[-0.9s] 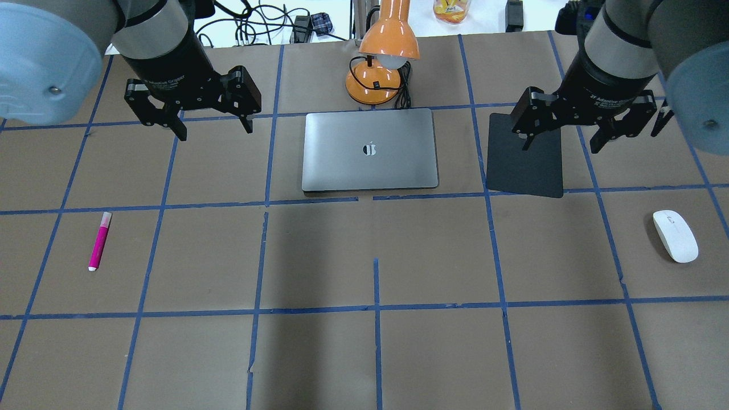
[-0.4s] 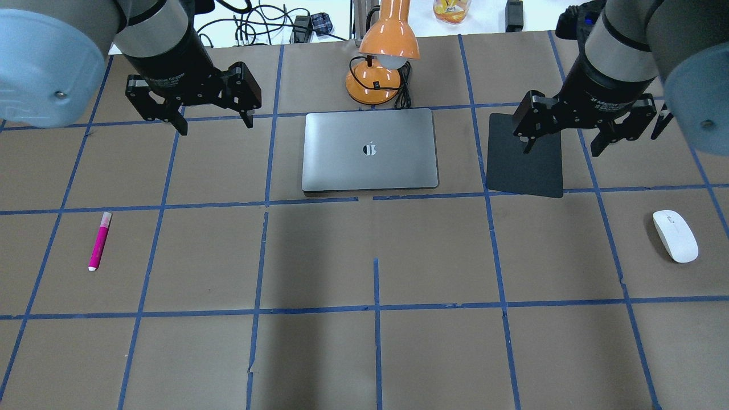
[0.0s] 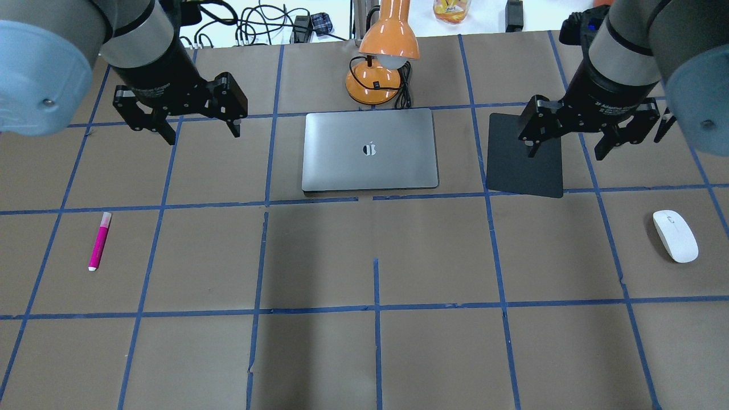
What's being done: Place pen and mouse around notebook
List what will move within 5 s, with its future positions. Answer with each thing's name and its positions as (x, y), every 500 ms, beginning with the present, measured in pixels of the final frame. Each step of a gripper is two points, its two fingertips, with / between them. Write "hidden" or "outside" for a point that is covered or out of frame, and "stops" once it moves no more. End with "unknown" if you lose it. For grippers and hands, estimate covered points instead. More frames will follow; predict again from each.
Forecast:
pink pen: (99, 241) (99, 241) (99, 241) (99, 241) (99, 241) (99, 241) (102, 240) (106, 238) (147, 236) (214, 237) (281, 239)
white computer mouse: (675, 236) (675, 236) (675, 236) (675, 236) (675, 236) (675, 236) (676, 236) (678, 236) (682, 234) (687, 221) (648, 195)
robot's left gripper: (168, 149)/(225, 141) (110, 184)/(161, 177) (72, 221)/(117, 218) (74, 240)/(113, 237) (85, 246)/(118, 242) (99, 247)/(113, 246) (99, 246)/(109, 245) (104, 243)/(112, 242) (144, 242)/(152, 238) (211, 241)/(218, 235) (293, 244)/(298, 237)
robot's right gripper: (536, 154)/(599, 156) (598, 166)/(662, 167) (654, 182)/(715, 180) (686, 209)/outside (674, 221)/(718, 219) (662, 225)/(703, 223) (655, 231)/(694, 228) (656, 232)/(691, 230) (663, 232)/(689, 230) (668, 217)/(696, 216) (627, 184)/(656, 185)

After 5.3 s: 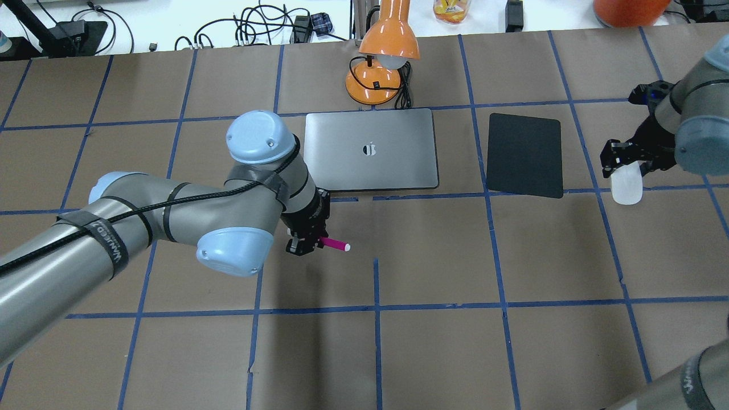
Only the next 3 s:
pink pen: (319, 240) (350, 240) (370, 242) stops
white computer mouse: (625, 180) (570, 154) (532, 139) (524, 142) stops
robot's left gripper: (335, 245)/(338, 237) (368, 239)/(369, 231) (372, 250)/(373, 236) (356, 238)/(375, 202) (283, 211)/(331, 190) (211, 168)/(266, 165) (185, 143)/(242, 141)
robot's right gripper: (591, 165)/(619, 167) (535, 133)/(561, 137) (514, 133)/(541, 138) (508, 128)/(546, 135) (522, 116)/(567, 123) (508, 128)/(563, 134) (520, 137)/(583, 144)

